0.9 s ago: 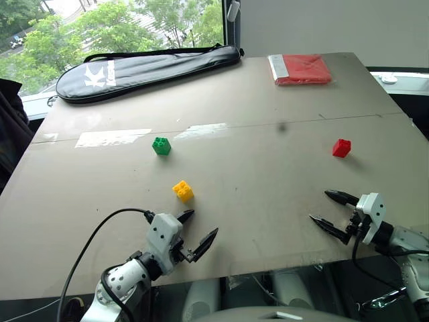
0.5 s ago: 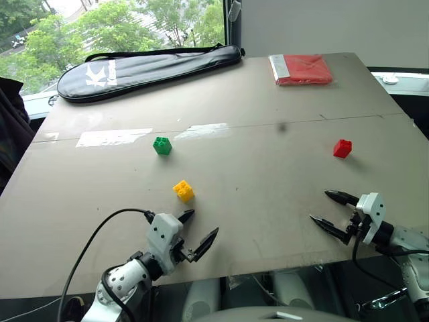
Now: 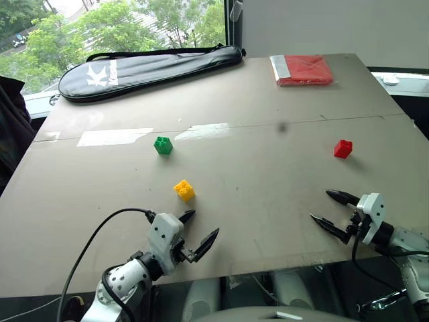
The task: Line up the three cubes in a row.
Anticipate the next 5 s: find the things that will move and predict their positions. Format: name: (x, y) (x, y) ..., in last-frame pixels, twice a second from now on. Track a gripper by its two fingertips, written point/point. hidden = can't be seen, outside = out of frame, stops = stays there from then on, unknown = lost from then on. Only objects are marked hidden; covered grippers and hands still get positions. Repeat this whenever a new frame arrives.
red toy block: (343, 148) (343, 148) (340, 149) (338, 151) (318, 158) (301, 165) (292, 170) stops
left gripper: (196, 211)/(220, 228) (203, 201)/(224, 225) (214, 189)/(232, 217) (225, 177)/(240, 209) (226, 174)/(240, 208) (221, 176)/(234, 209) (207, 178)/(221, 207) (181, 167)/(201, 188) (141, 145)/(169, 154) (155, 140)/(184, 145) (161, 142)/(181, 142)
right gripper: (325, 191)/(310, 213) (345, 175)/(319, 184) (345, 163)/(324, 169) (345, 152)/(329, 154) (326, 154)/(311, 155) (309, 162)/(292, 163) (301, 169)/(281, 171) (296, 180)/(278, 198) (292, 187)/(275, 217) (289, 173)/(271, 205) (292, 172)/(272, 202)

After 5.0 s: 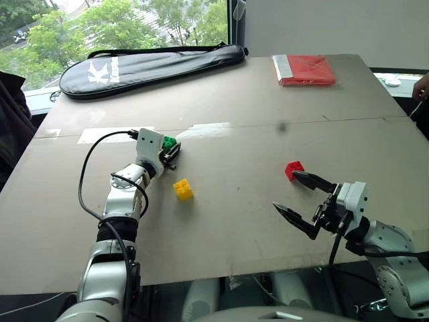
green toy block: (168, 145) (243, 150) (266, 173) (266, 178) stops
yellow toy block: (184, 191) (184, 191) hidden (184, 191) (184, 191) (184, 191) (188, 188) (185, 187) (219, 186) (235, 182) (237, 182)
left gripper: (161, 142)/(181, 142) (251, 146)/(255, 159) (271, 168)/(278, 180) (272, 170)/(278, 190) (257, 165)/(260, 191) (210, 162)/(218, 191) (172, 180)/(188, 202) (192, 178)/(199, 191) (228, 180)/(231, 193) (244, 179)/(246, 191) (234, 180)/(238, 196)
right gripper: (292, 172)/(272, 202) (308, 174)/(288, 201) (317, 184)/(295, 209) (319, 183)/(297, 208) (316, 181)/(294, 206) (305, 176)/(286, 206) (287, 183)/(276, 218) (290, 187)/(280, 221) (301, 191)/(288, 225) (306, 192)/(291, 225) (309, 192)/(293, 222)

